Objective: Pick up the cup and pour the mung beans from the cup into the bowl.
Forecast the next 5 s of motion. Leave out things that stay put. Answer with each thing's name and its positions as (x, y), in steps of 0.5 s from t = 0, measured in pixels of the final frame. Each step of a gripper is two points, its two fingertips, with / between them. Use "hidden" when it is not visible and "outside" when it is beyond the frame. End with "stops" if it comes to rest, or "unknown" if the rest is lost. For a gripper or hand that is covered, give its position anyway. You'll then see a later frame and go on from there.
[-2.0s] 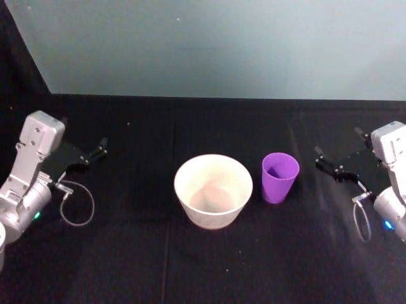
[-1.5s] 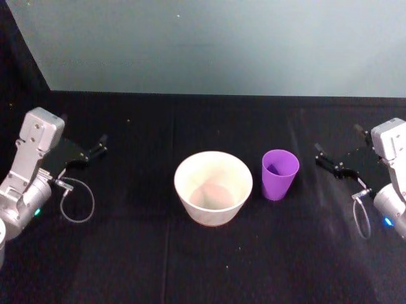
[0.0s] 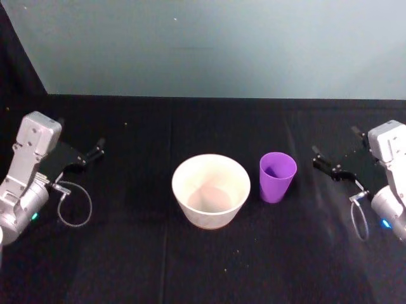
purple cup: (278, 177) (278, 177) (278, 177) (278, 177) (278, 177) (277, 174) (277, 173) (277, 172) (288, 165) (302, 155) (322, 133)
robot's right gripper: (315, 148)/(352, 128) (329, 149)/(368, 130) (322, 178)/(357, 159) (289, 198)/(321, 175) (271, 188)/(302, 166) (260, 177)/(290, 157) (256, 170)/(286, 151) (257, 170)/(285, 152) (260, 168)/(283, 153) (283, 144)/(309, 128) (303, 116)/(331, 100)

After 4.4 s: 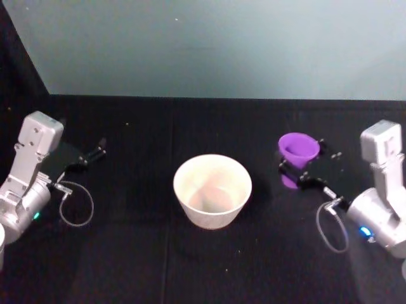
purple cup: (298, 159) (318, 137) (338, 116) (339, 115) (338, 113) stops
robot's right gripper: (277, 151)/(302, 136) (300, 119)/(328, 104) (313, 104)/(342, 89) stops

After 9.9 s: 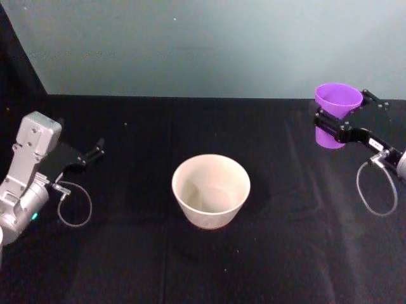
purple cup: (336, 115) (336, 112) (336, 112) (336, 113) (336, 114) (336, 115) (336, 115) (327, 118) (300, 125) (291, 126) (282, 127)
robot's right gripper: (313, 104)/(343, 89) (313, 104)/(343, 89) (313, 104)/(343, 89) (313, 104)/(343, 89) (313, 104)/(343, 89) (313, 104)/(343, 89) (313, 104)/(343, 89) (306, 106)/(335, 92) (272, 119)/(298, 102) (266, 124)/(291, 103) (255, 132)/(277, 106)

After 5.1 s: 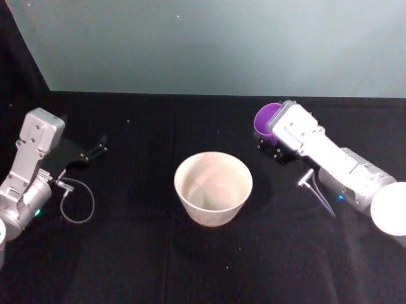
purple cup: (280, 127) (276, 126) (269, 134) (264, 136) (263, 134) (264, 132) (261, 136) (260, 137) (258, 139) (256, 139) (254, 144)
mung beans: hidden hidden hidden (255, 148) (254, 146) (253, 144) (249, 149) (245, 153) (240, 158) (219, 184) (209, 192)
robot's right gripper: (254, 134)/(275, 107) (252, 137)/(266, 108) (248, 143)/(257, 115) (244, 147)/(246, 121) (244, 144)/(245, 119) (245, 142)/(244, 117) (243, 146)/(240, 123) (242, 147)/(238, 125) (240, 151)/(236, 129) (238, 154)/(234, 132) (237, 158)/(232, 137)

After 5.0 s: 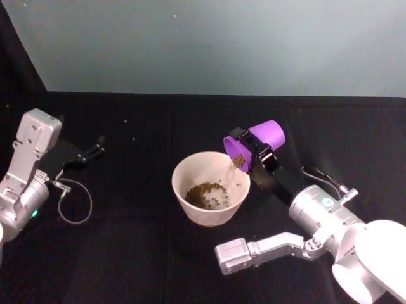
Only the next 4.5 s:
purple cup: (254, 144) (254, 147) (255, 148) (256, 148) (257, 146) (257, 145) (260, 137) (264, 129) (277, 129) (293, 147)
robot's right gripper: (237, 158)/(232, 137) (237, 160)/(230, 140) (239, 159)/(230, 140) (239, 159)/(229, 141) (241, 157)/(230, 140) (240, 156)/(230, 138) (240, 152)/(230, 135) (239, 146)/(229, 129) (258, 142)/(267, 113) (276, 152)/(298, 126)

